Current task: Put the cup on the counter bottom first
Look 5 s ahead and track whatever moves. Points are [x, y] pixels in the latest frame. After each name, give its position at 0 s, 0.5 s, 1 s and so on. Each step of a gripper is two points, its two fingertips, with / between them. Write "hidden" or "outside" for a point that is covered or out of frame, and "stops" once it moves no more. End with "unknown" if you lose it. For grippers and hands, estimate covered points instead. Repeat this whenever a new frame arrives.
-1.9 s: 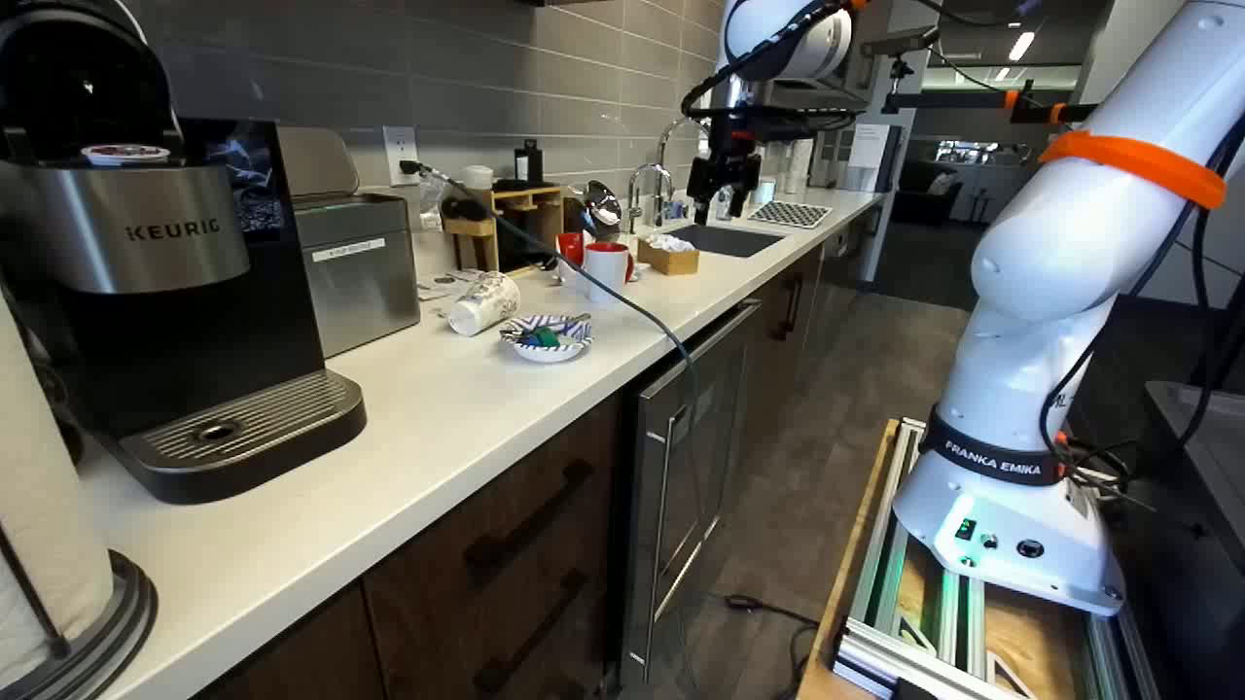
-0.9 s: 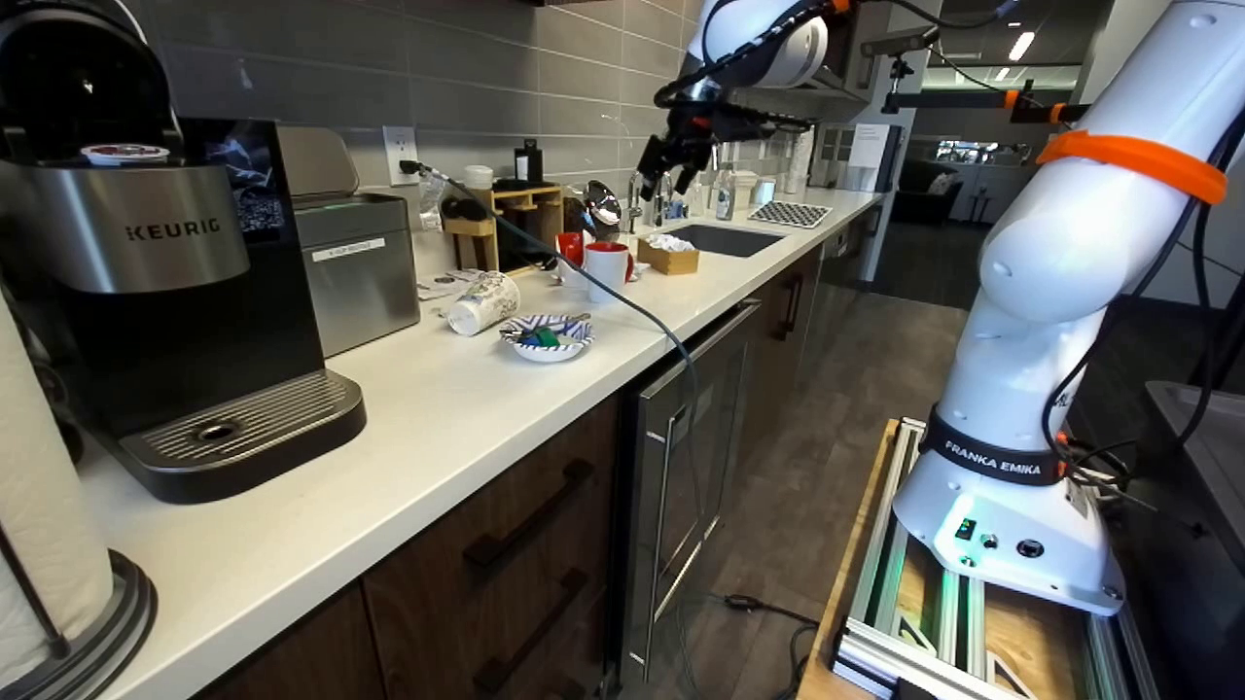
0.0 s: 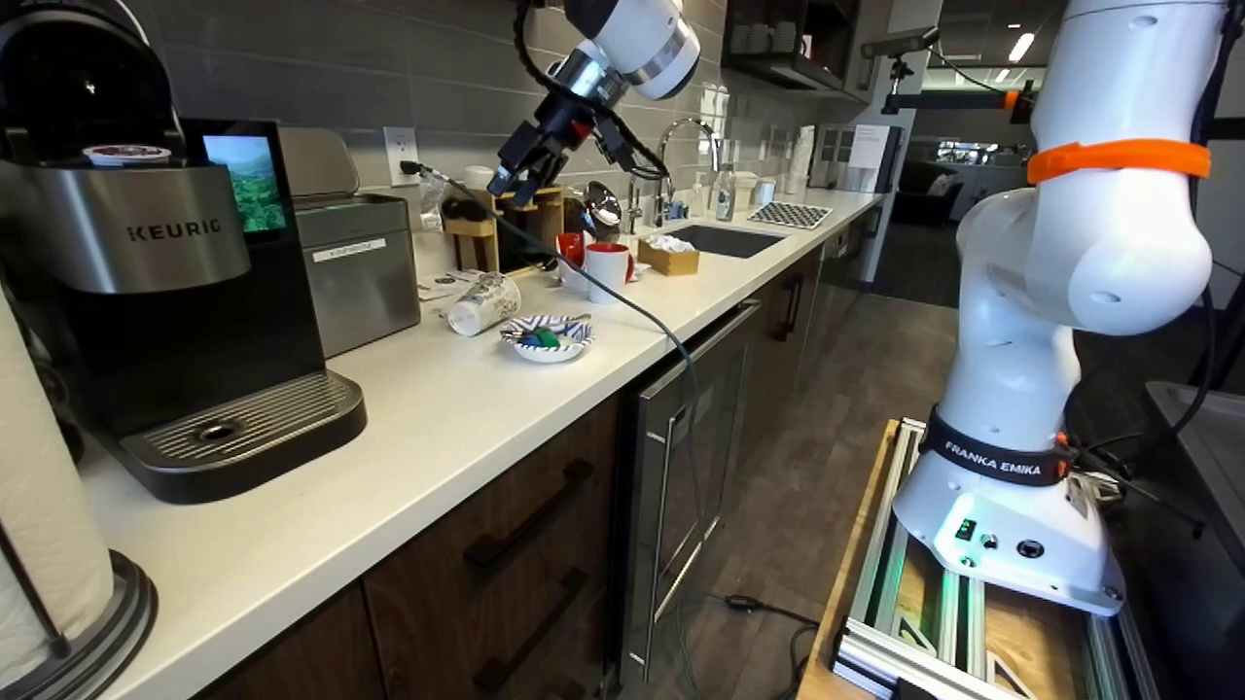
gripper: [516, 203]/[494, 195] [518, 214]/[496, 208] [516, 266]/[500, 263] [525, 273]/[508, 268] [501, 279]/[483, 273] [504, 283]/[483, 277] [482, 293]/[460, 288] [467, 288]/[457, 285] [463, 220]/[463, 220] [467, 223]/[466, 222] [512, 276]/[501, 275]

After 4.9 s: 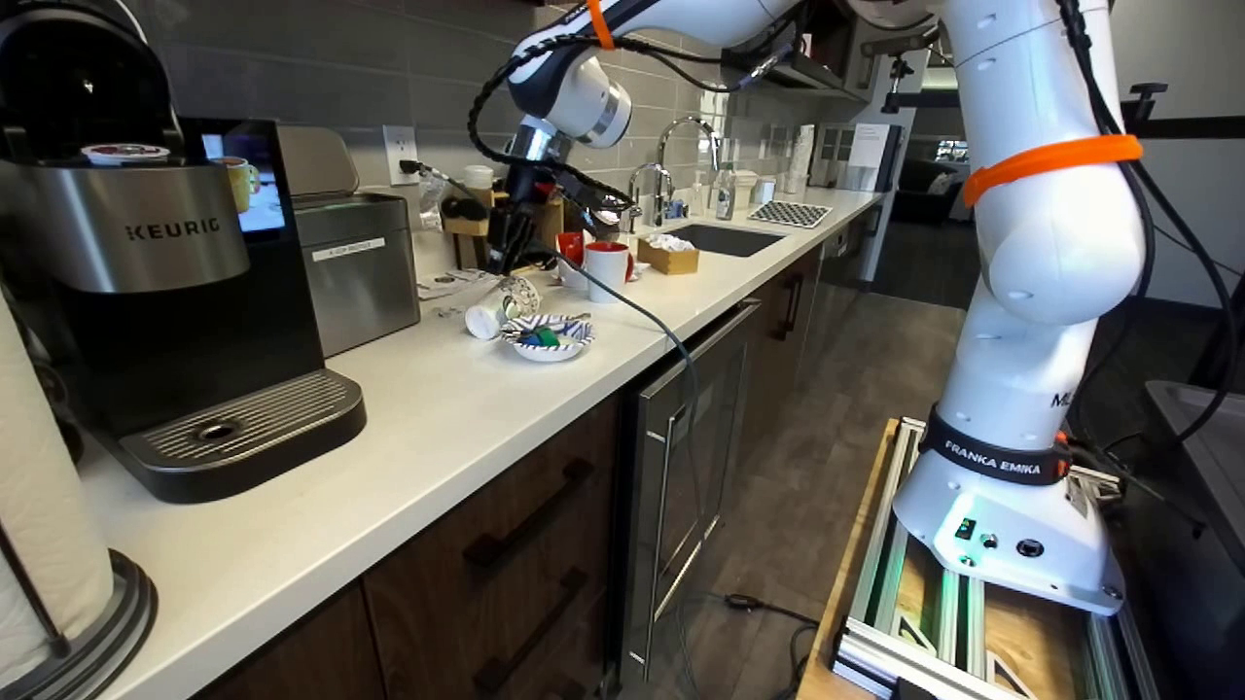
white patterned paper cup: [502, 307] [498, 307] [498, 307] [498, 307] [493, 301] [475, 276] [457, 252] [443, 242] [434, 262] [425, 281] [410, 324]
gripper: [503, 275]/[494, 275] [546, 241]/[520, 231] [517, 256]/[488, 242] [525, 284]/[495, 272] [518, 295]/[493, 286] [496, 291]/[488, 288] [467, 235]/[466, 235] [425, 231]/[425, 231] [426, 261]/[426, 261] [426, 270]/[425, 270] [403, 329]/[403, 330]

